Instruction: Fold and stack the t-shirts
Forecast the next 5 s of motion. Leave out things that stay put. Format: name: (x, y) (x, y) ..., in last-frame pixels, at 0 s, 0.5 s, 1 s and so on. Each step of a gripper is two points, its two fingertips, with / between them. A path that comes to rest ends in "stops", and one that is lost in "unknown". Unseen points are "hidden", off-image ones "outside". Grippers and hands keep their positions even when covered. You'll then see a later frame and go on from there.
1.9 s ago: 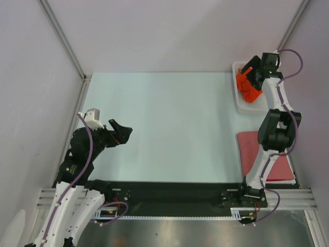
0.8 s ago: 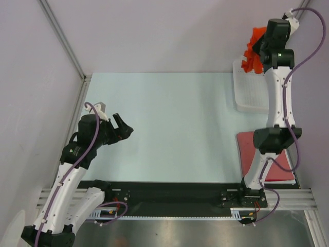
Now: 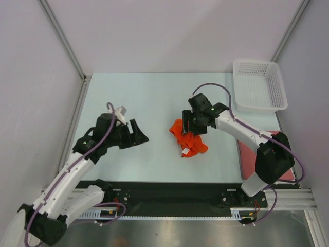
orange t-shirt: (188, 138) (182, 141) (181, 142) (198, 132) (189, 139) (173, 149) (173, 149) (173, 149) (168, 139) (169, 139) (168, 136)
robot's left gripper: (137, 142)/(148, 139) (166, 151)/(177, 154) (165, 155)/(176, 158) (147, 134)/(160, 134) (119, 131)/(132, 127) (144, 153)/(153, 152) (144, 172)/(155, 171) (150, 166)/(150, 166) (126, 119)/(126, 119) (91, 125)/(91, 125) (118, 121)/(118, 121)
robot's right gripper: (183, 133)/(194, 134) (193, 144)/(204, 145) (192, 155)/(197, 155) (210, 113)/(210, 113) (145, 129)/(149, 128) (197, 151)/(207, 151) (201, 164)/(211, 164) (208, 162)/(208, 162) (228, 112)/(228, 112) (237, 115)/(237, 115) (219, 104)/(219, 104)

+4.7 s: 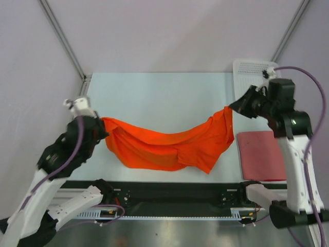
orange t-shirt: (172, 145) (165, 129) (163, 108) (167, 72) (152, 107) (168, 118) stops
robot's left gripper: (104, 121)/(104, 121) (108, 107)/(108, 107) (114, 95)/(114, 95) (86, 52)/(86, 52) (54, 58)/(54, 58) (106, 89)/(106, 89) (109, 87)/(117, 85) (100, 119)/(110, 113) (107, 145)/(112, 139) (111, 145)/(115, 140) (112, 140)/(114, 138)
robot's right gripper: (230, 106)/(230, 106) (218, 91)/(218, 91) (211, 72)/(211, 72) (231, 52)/(231, 52) (249, 70)/(249, 70) (215, 82)/(215, 82) (204, 73)/(210, 76) (207, 107)/(218, 110) (205, 129)/(216, 132) (207, 131)/(216, 135) (207, 136)/(217, 141)

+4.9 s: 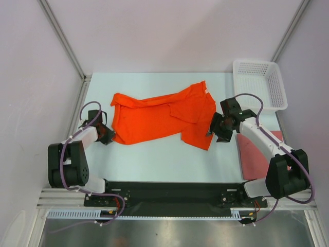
orange t-shirt: (167, 117) (167, 117) (167, 117) (167, 116) (166, 110) (163, 100) (154, 102) (157, 86) (167, 46) (166, 99) (166, 131)
robot's left gripper: (112, 140)/(114, 138) (112, 139)/(112, 139) (112, 141)/(112, 141) (111, 141)/(111, 141) (99, 112)/(99, 112) (61, 57)/(61, 57) (8, 56)/(8, 56) (52, 12)/(52, 12) outside outside (94, 74)/(94, 74)
robot's right gripper: (207, 136)/(217, 140) (207, 144)/(211, 148) (204, 145)/(209, 148) (207, 147)/(207, 147) (218, 107)/(218, 107) (255, 53)/(255, 53) (311, 57)/(311, 57) (273, 8)/(273, 8) outside outside (232, 57)/(232, 57)

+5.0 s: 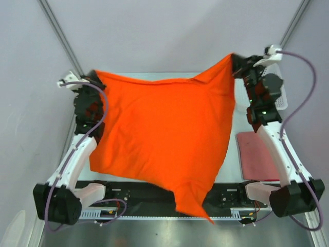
orange t-shirt: (166, 131) (170, 131) (170, 129) (170, 131) (170, 134) (170, 136) stops
robot's left gripper: (92, 70)/(92, 70) (110, 98)/(110, 98) (109, 92)/(109, 92) (112, 98)/(112, 98) (111, 108)/(111, 108) (111, 116)/(111, 116) (110, 118)/(110, 118) (111, 119)/(111, 119) (110, 121)/(110, 121) (110, 122)/(110, 122) (103, 126)/(110, 122)
robot's right gripper: (234, 53)/(234, 53) (211, 85)/(211, 85) (210, 77)/(210, 77) (215, 86)/(215, 86) (215, 100)/(215, 100) (216, 109)/(216, 109) (217, 115)/(217, 115) (217, 119)/(217, 119) (216, 124)/(216, 124) (216, 131)/(216, 131) (212, 124)/(221, 130)

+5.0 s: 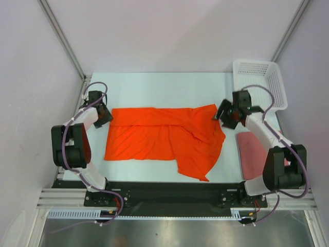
orange t-shirt: (170, 137) (170, 137) (170, 137) (170, 137) (170, 136) (170, 136) (169, 134) (162, 126) stops
robot's left gripper: (102, 125)/(109, 121) (112, 116)/(117, 112) (116, 119)/(120, 115) (116, 119)/(120, 115) (106, 106)/(114, 102) (112, 112)/(118, 110) (114, 110)/(114, 110) (108, 102)/(108, 102) (92, 102)/(99, 98) (145, 117)/(150, 115) (173, 123)/(176, 121)
robot's right gripper: (213, 120)/(222, 125) (212, 102)/(221, 105) (213, 106)/(217, 107) (220, 107)/(220, 107) (220, 107)/(220, 107) (219, 108)/(219, 108) (219, 107)/(219, 107) (212, 98)/(212, 98) (213, 90)/(222, 93) (203, 124)/(209, 126) (200, 126)/(204, 129)

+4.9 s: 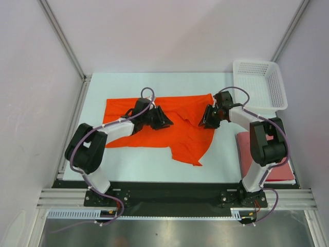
robot's left gripper: (170, 125)/(173, 123) (181, 119)/(183, 117) (182, 119)/(185, 116) (186, 117)/(188, 114) (184, 118)/(188, 115) (187, 116)/(189, 113) (188, 114)/(190, 112) (188, 113)/(190, 111) (188, 115)/(188, 115) (185, 115)/(185, 115) (181, 120)/(182, 120)
robot's right gripper: (199, 125)/(204, 127) (199, 126)/(202, 127) (208, 117)/(208, 117) (208, 114)/(208, 114) (206, 100)/(206, 100) (205, 101)/(205, 101) (205, 100)/(205, 100) (205, 101)/(205, 101) (206, 105)/(206, 105) (205, 116)/(205, 116) (204, 125)/(204, 125)

